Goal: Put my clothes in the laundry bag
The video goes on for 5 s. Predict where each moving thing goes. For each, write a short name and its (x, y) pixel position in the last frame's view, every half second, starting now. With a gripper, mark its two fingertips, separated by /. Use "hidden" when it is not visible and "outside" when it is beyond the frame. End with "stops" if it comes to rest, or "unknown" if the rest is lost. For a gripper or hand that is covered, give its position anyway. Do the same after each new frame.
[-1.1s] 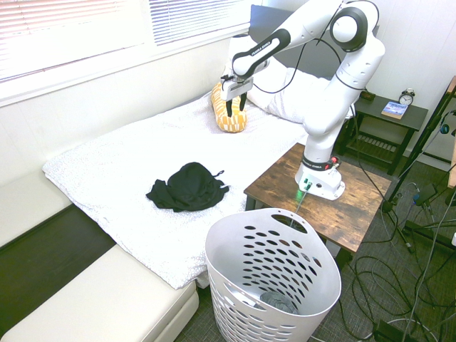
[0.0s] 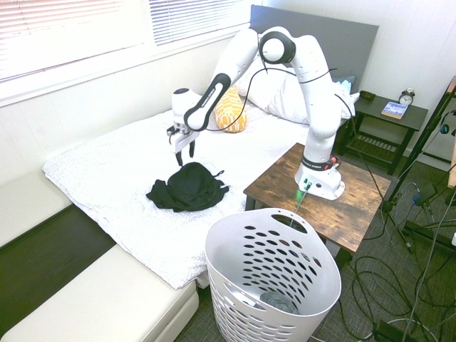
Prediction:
black garment: (189, 188) (189, 189) (189, 190) (189, 189) (189, 188) (184, 182) (169, 168) (195, 179) (237, 199) (277, 219) (276, 245)
robot gripper: (181, 166)/(192, 157) (179, 185)/(191, 176) (177, 204)/(190, 194) (182, 202)/(189, 196) (184, 198)/(187, 195) (180, 183)/(183, 180) (169, 149)/(172, 147) (198, 155)/(199, 153) (242, 176)/(241, 174) (282, 197)/(280, 194) (281, 206)/(276, 197)

